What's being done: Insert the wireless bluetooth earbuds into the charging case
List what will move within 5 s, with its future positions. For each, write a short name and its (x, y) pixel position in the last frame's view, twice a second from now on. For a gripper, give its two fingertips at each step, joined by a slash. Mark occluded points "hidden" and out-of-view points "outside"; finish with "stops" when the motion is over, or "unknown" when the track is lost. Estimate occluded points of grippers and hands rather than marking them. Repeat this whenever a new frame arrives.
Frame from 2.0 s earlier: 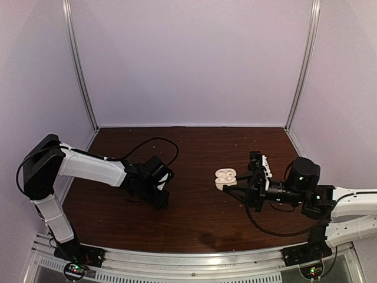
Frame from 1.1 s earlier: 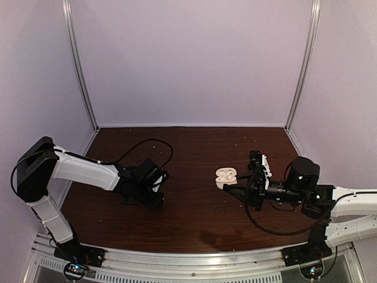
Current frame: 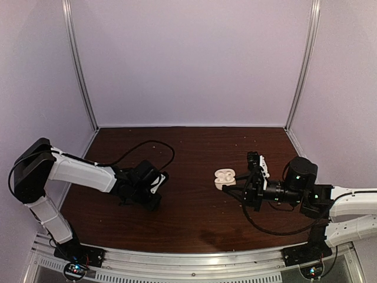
white charging case: (225, 179) (222, 183) (216, 183) (206, 193) (197, 199) (189, 203) (189, 201) (189, 198) stops
white earbud: hidden (164, 189) (170, 186) (175, 190) (177, 196) (179, 201) (181, 200) (182, 199) (183, 199) (184, 199) hidden
robot's left gripper: (155, 200)/(158, 202) (161, 191)/(164, 194) (166, 189)/(168, 191) (171, 194)/(173, 195) (173, 201)/(175, 202) (175, 204)/(177, 204) (176, 203)/(178, 204) (177, 201)/(180, 202) (178, 200)/(181, 201) (178, 201)/(181, 201) (179, 198)/(183, 198)
robot's right gripper: (223, 188)/(224, 182) (220, 193)/(221, 185) (215, 193)/(217, 185) (205, 201)/(207, 193) (192, 208)/(193, 200) (189, 210)/(190, 202) (189, 206)/(190, 198) (189, 205)/(190, 198) stops

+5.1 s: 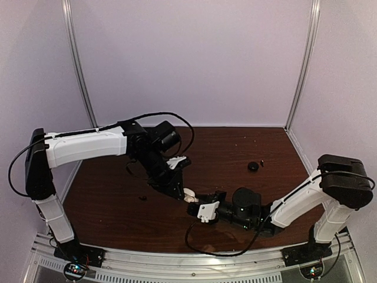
white charging case: (190, 196) (190, 196) (191, 195) (190, 193) (188, 192) (189, 193) (196, 186) (203, 180) (197, 186) (197, 193) (198, 182)
white earbud: hidden hidden hidden hidden hidden (185, 195) (192, 187) (199, 181) (193, 187) hidden hidden
robot's left gripper: (179, 198)/(183, 199) (180, 199)/(184, 199) (180, 200)/(186, 200) (174, 195)/(186, 196) (179, 193)/(189, 193) (178, 168)/(188, 171) (163, 159)/(171, 167) (173, 154)/(179, 161) (181, 159)/(186, 166) (196, 172)/(199, 181) (186, 159)/(194, 174)
robot's right gripper: (189, 203)/(191, 196) (189, 204)/(191, 197) (189, 203)/(191, 196) (187, 199)/(190, 193) (186, 200)/(189, 193) (189, 200)/(191, 193) (194, 194)/(195, 187) (202, 188)/(201, 181) (197, 195)/(196, 189) (197, 200)/(195, 194) (196, 194)/(196, 188)

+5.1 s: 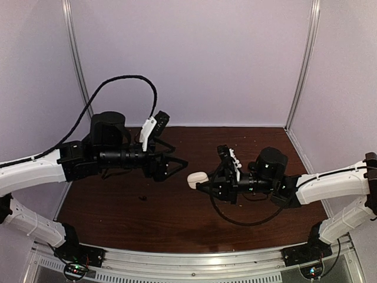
white charging case: (198, 180) (194, 157) (186, 160) (181, 165) stops
black round charging case: (253, 167) hidden (253, 167) (253, 167) (253, 167) (253, 167) (253, 167) (252, 167) (248, 170) (245, 172) (243, 173)
black earbud: hidden hidden hidden (262, 163) (262, 163) (262, 163) (262, 163) (262, 163) hidden hidden (247, 169)
robot's left gripper: (174, 149)/(187, 164) (142, 140)/(161, 144) (133, 151)/(153, 153) (133, 156)/(153, 158) (135, 158)/(154, 160) stops
robot's right gripper: (197, 186)/(197, 181) (195, 157)/(198, 154) (184, 164)/(187, 163) (180, 168)/(183, 167) (186, 165)/(195, 163) (235, 142)/(246, 146) (260, 146)/(270, 154) (256, 151)/(264, 160) (245, 153)/(252, 161) (238, 157)/(245, 164) (241, 144)/(248, 151)

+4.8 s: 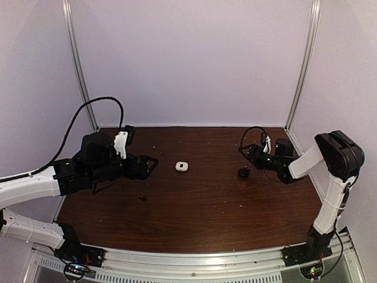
black round charging case: (243, 173) (243, 173) (241, 175) (220, 191) (205, 204) (205, 204) (205, 204) (205, 205) (204, 203) (202, 197) (199, 200)
black earbud: (247, 169) (247, 169) hidden hidden (209, 195) stops
robot's left gripper: (138, 158)/(157, 162) (137, 158)/(156, 161) (136, 158)/(156, 161) (136, 155)/(155, 158) (157, 171)/(173, 181) (184, 193)/(193, 209) (200, 197)/(205, 212) (204, 201)/(207, 211) (203, 198)/(206, 207) (198, 196)/(196, 204) (196, 198)/(190, 203)
robot's right gripper: (239, 149)/(246, 156) (239, 152)/(246, 159) (235, 157)/(242, 164) (206, 176)/(214, 183) (208, 161)/(215, 165) (235, 156)/(243, 157) (245, 161)/(252, 161) (252, 159)/(258, 159) (253, 163)/(258, 157) (239, 187)/(239, 168) (219, 203)/(219, 175)

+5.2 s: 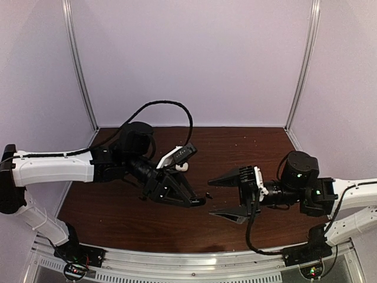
black round charging case: (197, 201) (198, 205) (199, 206) (200, 201) (200, 196) (199, 195) (197, 195) (198, 195) (198, 192) (199, 189) (199, 188)
robot's left gripper: (196, 201)/(190, 205) (197, 205)/(191, 209) (198, 207)/(192, 210) (199, 207)/(192, 211) (182, 156)/(176, 179) (186, 183)/(187, 198) (190, 189)/(191, 201) (193, 194)/(193, 199) (194, 184)/(194, 190) stops
robot's right gripper: (209, 212)/(208, 184) (199, 219)/(199, 199) (197, 219)/(197, 202) (197, 212)/(197, 203) (199, 207)/(200, 198) (202, 194)/(203, 187) (197, 204)/(198, 197) (196, 205)/(197, 197) (196, 198)/(198, 186) stops

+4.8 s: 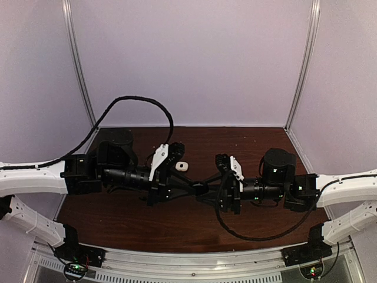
black round charging case: (199, 188) (200, 187) (201, 187) (201, 186) (201, 187) (201, 185) (211, 178) (229, 168) (242, 162) stops
robot's left gripper: (194, 186)/(194, 192) (193, 185)/(194, 192) (186, 170)/(188, 179) (183, 170)/(185, 184) (196, 179)/(198, 192) (192, 168)/(195, 178) (179, 150)/(183, 159) (190, 168)/(196, 172) (199, 189)/(204, 190) (205, 193)/(211, 195) (212, 194)/(217, 195)
robot's right gripper: (196, 199)/(198, 186) (197, 197)/(197, 190) (198, 195)/(199, 189) (201, 195)/(202, 188) (200, 197)/(200, 190) (200, 197)/(201, 190) (206, 195)/(207, 189) (232, 174)/(233, 169) (239, 172)/(241, 167) stops

